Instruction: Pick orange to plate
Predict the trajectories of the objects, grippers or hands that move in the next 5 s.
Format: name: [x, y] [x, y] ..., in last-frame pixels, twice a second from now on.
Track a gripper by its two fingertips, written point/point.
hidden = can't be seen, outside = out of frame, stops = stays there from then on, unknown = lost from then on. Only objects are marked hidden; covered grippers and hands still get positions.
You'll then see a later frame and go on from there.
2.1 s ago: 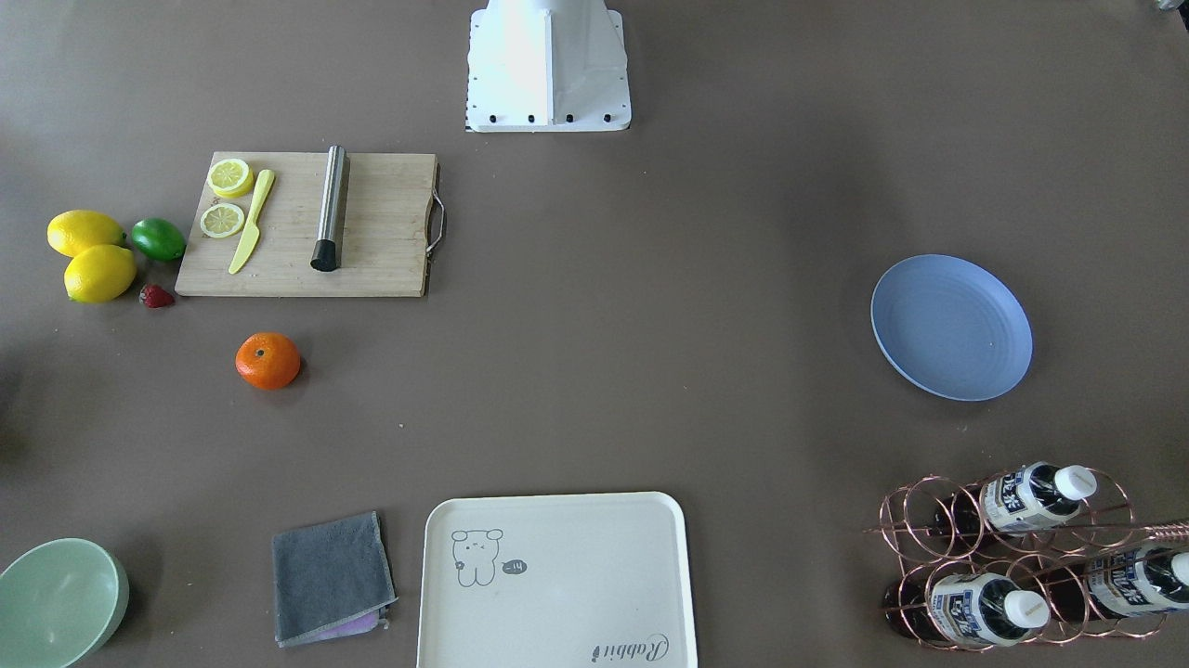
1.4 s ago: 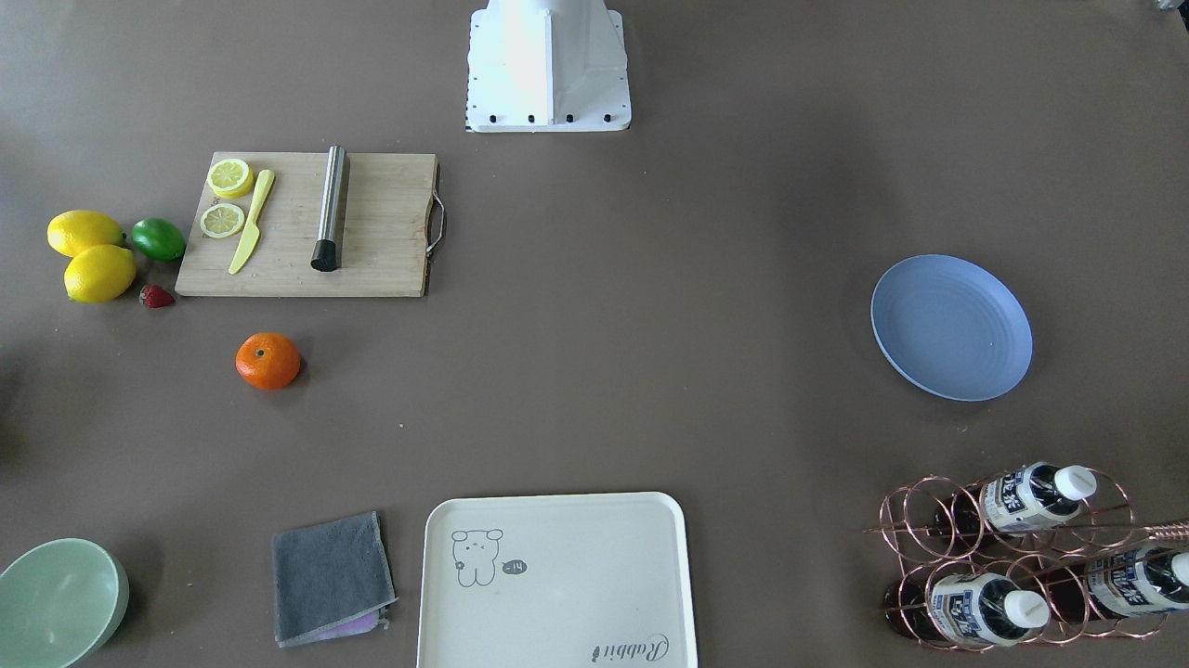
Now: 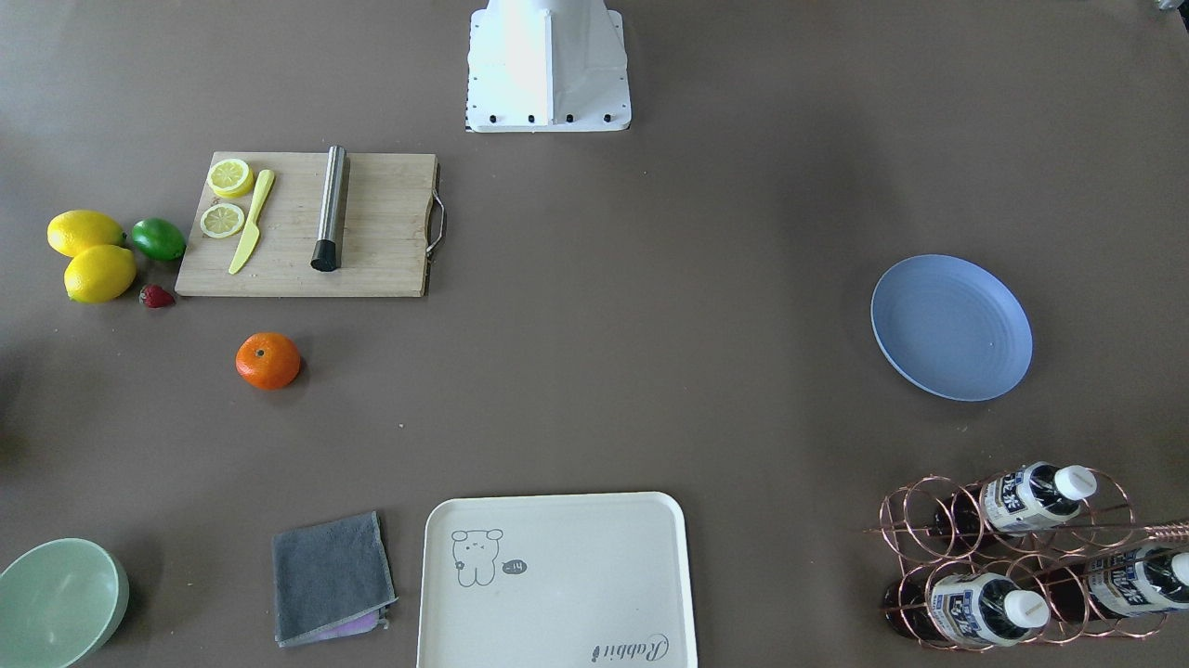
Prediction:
robot's left gripper: outside outside outside outside outside outside outside outside outside/[1183, 244] [1148, 284]/[1094, 276] [1104, 318]/[1049, 312]

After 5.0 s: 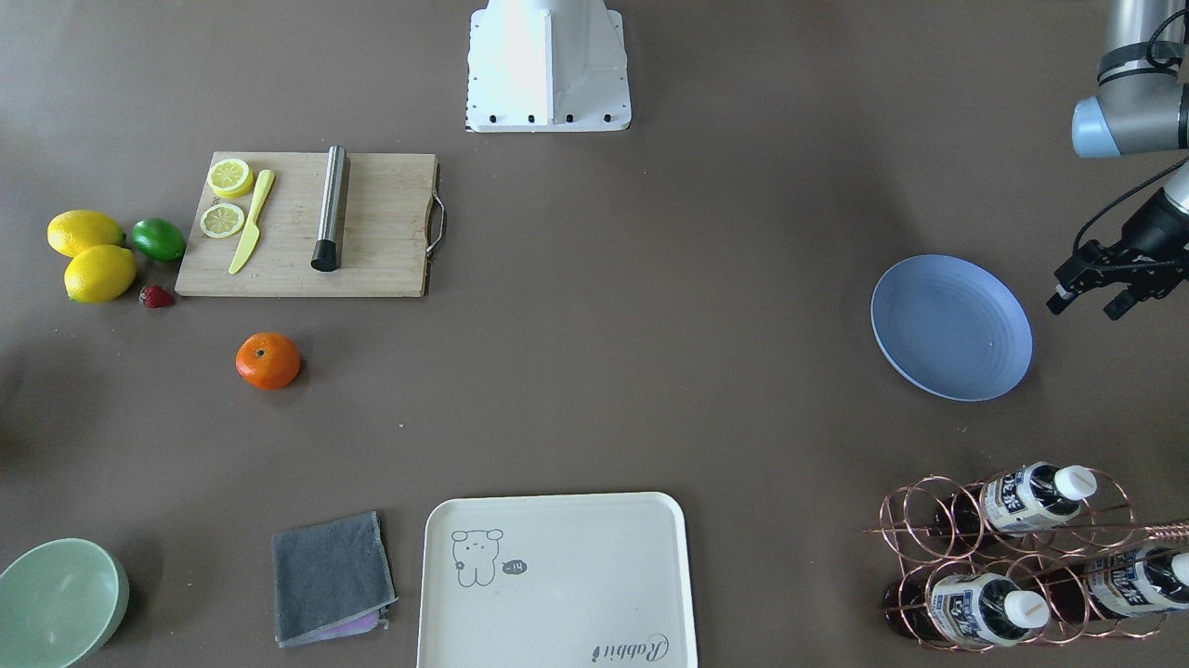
blue plate: [951, 327] [951, 327] [951, 325] [950, 322] [950, 319] [939, 316] [915, 315] [867, 320] [768, 325] [659, 315] [554, 299]
robot's left gripper: [1104, 318]/[1050, 312] [1070, 323]/[1016, 316] [1047, 325]/[1014, 319] [1033, 324]/[1011, 320] [1027, 323]/[1011, 320] [1014, 323]/[1013, 323] [996, 317]/[995, 317] [952, 312]/[951, 312] [825, 308]/[823, 308] [694, 296]/[692, 296] [634, 273]/[632, 273]
robot's right gripper: outside outside outside outside [4, 345]/outside [51, 341]/outside [86, 342]/[14, 350] [171, 353]/[101, 357] [263, 363]/[192, 364] [275, 364]/[205, 365] [275, 360]/[206, 360]

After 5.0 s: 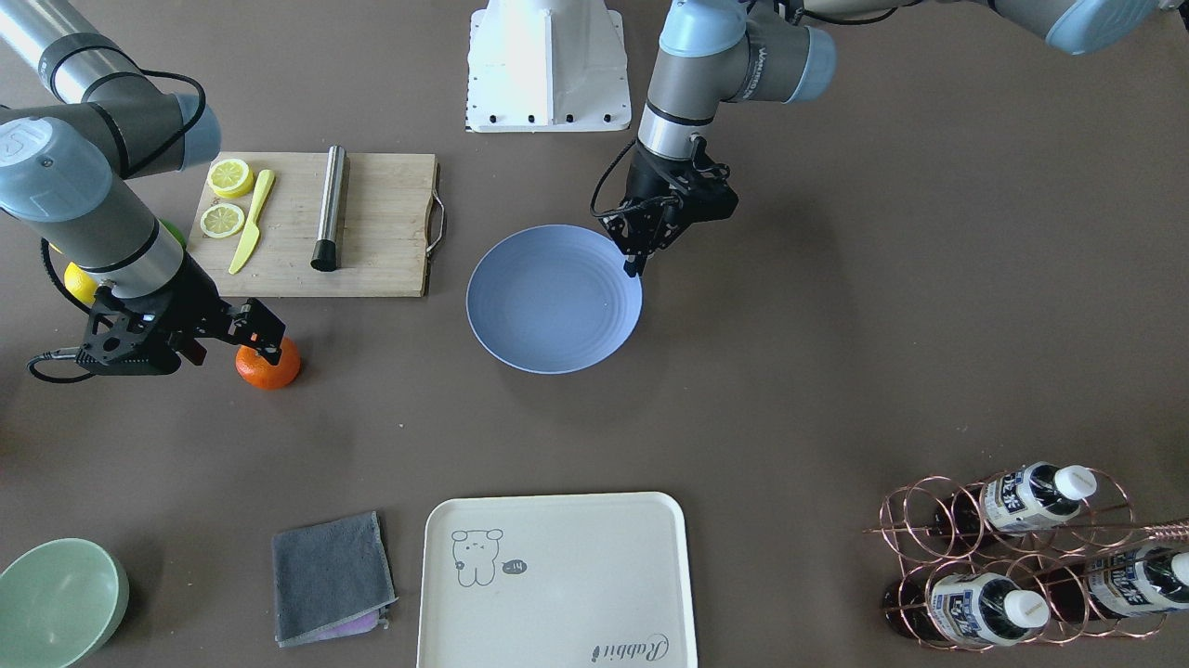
orange: [269, 360] [269, 360] [269, 360] [280, 357] [302, 351] [324, 345] [416, 320] [509, 294] [549, 289] [544, 298] [542, 299]
robot's left gripper: [635, 273]/[633, 273] [621, 270]/[618, 270] [646, 264]/[595, 270] [648, 261]/[592, 267] [653, 264]/[595, 269] [725, 291]/[661, 293] [853, 294]/[783, 296] [979, 314]/[903, 321] [1119, 305]/[1034, 310] [1137, 303]/[1052, 307] [1134, 301]/[1049, 304]
robot's right gripper: [276, 360]/[206, 360] [282, 357]/[213, 357] [295, 360]/[227, 360] [297, 362]/[232, 361] [305, 357]/[252, 356] [353, 344]/[297, 344] [469, 313]/[414, 313] [556, 288]/[503, 289] [581, 290]/[529, 291] [570, 297]/[519, 298] [578, 293]/[514, 295]

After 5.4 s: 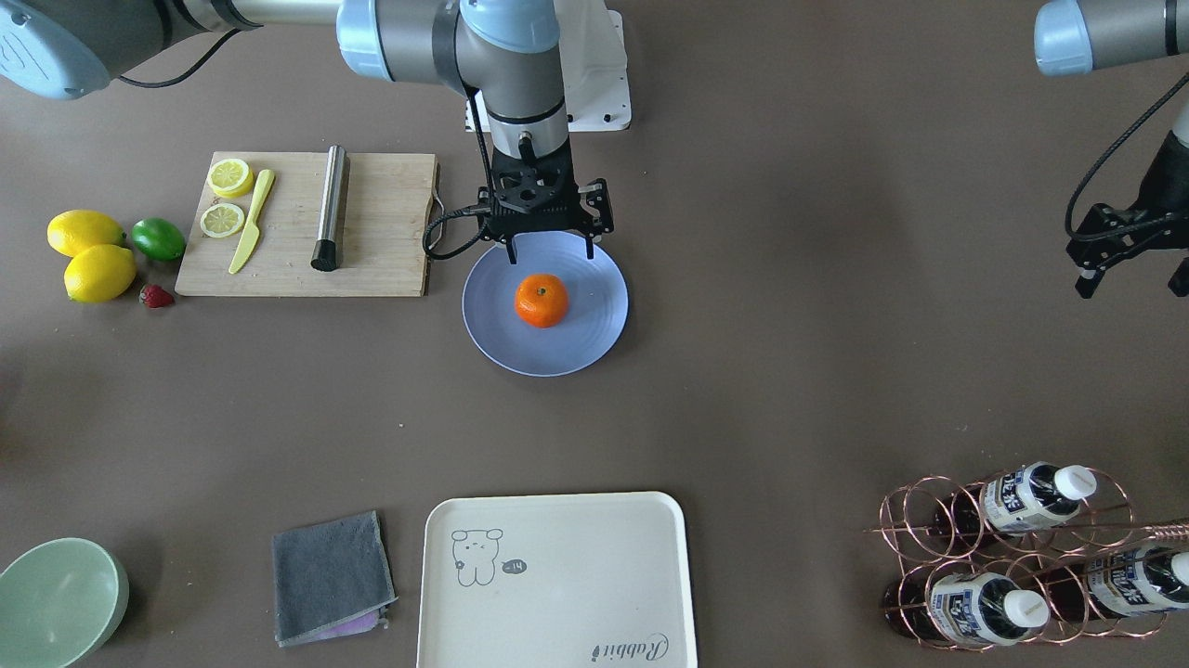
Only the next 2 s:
robot's left gripper: [1176, 292]/[1089, 293] outside outside outside outside
robot's right gripper: [587, 255]/[516, 260] [429, 243]/[346, 248] [62, 286]/outside outside outside

